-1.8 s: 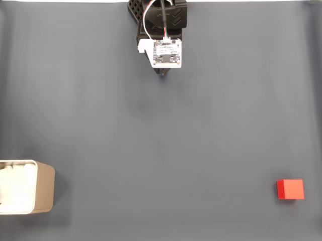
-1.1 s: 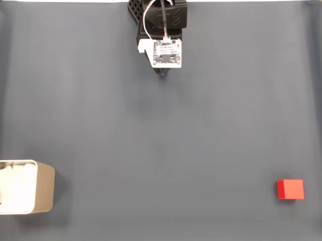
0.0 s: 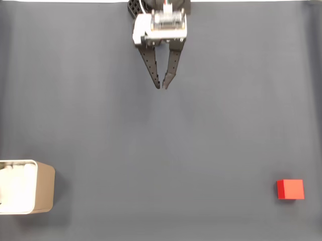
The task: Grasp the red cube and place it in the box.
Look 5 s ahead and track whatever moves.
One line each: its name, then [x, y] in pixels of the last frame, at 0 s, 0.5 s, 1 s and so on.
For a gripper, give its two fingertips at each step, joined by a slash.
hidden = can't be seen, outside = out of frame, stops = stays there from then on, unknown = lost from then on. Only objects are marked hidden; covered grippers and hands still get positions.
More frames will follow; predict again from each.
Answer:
black robot gripper: [158, 88]/[165, 89] [160, 92]/[168, 92] [195, 97]/[202, 96] [228, 104]/[235, 101] [252, 116]/[261, 112] [260, 135]/[277, 125] [266, 152]/[291, 136] [269, 163]/[297, 145] [272, 174]/[300, 155] [274, 182]/[302, 162] [276, 189]/[303, 169]

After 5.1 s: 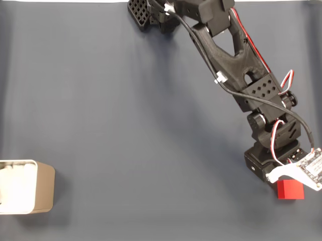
red cube: [291, 189] [293, 189] [296, 188] [301, 187] [302, 185] [300, 184] [302, 182] [299, 188] [275, 197] [241, 206] [206, 215]
black robot gripper: [276, 190]/[303, 170] [282, 194]/[307, 173] [288, 197]/[310, 177] [291, 194]/[310, 178] [293, 193]/[310, 178] [291, 191]/[308, 177] [292, 190]/[310, 176] [288, 196]/[308, 183] [263, 205]/[286, 195] [227, 212]/[253, 207] [192, 219]/[220, 218]

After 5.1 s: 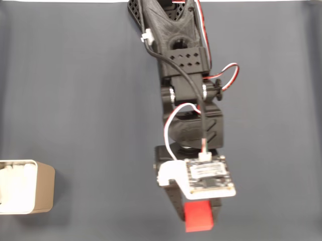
red cube: [199, 216] [159, 218] [117, 216] [73, 208] [38, 201] [14, 198] [5, 192] [0, 186] [0, 185] [3, 186] [17, 190]
black robot gripper: [185, 220]/[214, 220] [145, 222]/[174, 225] [103, 218]/[131, 226] [60, 207]/[87, 220] [27, 198]/[51, 216] [3, 194]/[25, 213] [0, 187]/[16, 207] [0, 179]/[6, 201] [0, 178]/[3, 200] [0, 178]/[10, 202] [0, 178]/[42, 209]

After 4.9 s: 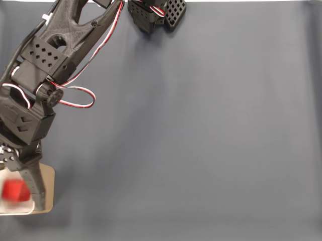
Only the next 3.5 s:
black robot gripper: [0, 178]/[40, 209] [0, 178]/[47, 209] [0, 178]/[47, 210] [0, 178]/[10, 192] [85, 164]/[89, 168] [151, 130]/[158, 131] [157, 87]/[162, 89] [158, 74]/[162, 75]

